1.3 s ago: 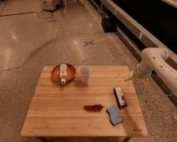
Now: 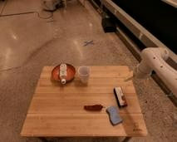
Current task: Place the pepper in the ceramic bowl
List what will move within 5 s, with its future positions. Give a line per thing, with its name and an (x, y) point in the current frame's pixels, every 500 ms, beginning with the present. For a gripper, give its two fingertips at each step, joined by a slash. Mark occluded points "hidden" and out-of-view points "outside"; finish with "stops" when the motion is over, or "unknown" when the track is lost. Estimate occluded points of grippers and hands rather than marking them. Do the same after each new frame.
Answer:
red chili pepper: (93, 108) (93, 108) (93, 108) (93, 108) (93, 108) (93, 108) (93, 106) (91, 102) (87, 95) (81, 88) (79, 88)
robot's right gripper: (141, 84)/(123, 82) (135, 85)/(117, 85) (116, 89)/(102, 96) (105, 96)/(92, 105) (102, 98)/(90, 108) (102, 100)/(91, 112) (101, 104)/(94, 111) (97, 106)/(96, 107) (92, 99)/(91, 99) (85, 92)/(84, 93) (84, 91)/(83, 92)

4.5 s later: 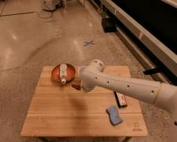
red chili pepper: (81, 88) (79, 88) (79, 88) (77, 81) (74, 75) (72, 71) (69, 69) (66, 70) (63, 71) (62, 72) (61, 72)
robot's right gripper: (85, 92)/(84, 93) (84, 91)/(83, 92) (84, 91)/(83, 92) (80, 84)/(79, 85) (79, 78)/(78, 79) (77, 73)/(77, 74) (74, 71)/(73, 72) (72, 72)/(71, 72) (67, 73)/(67, 74) (66, 72)/(64, 75) (72, 67)/(64, 77)

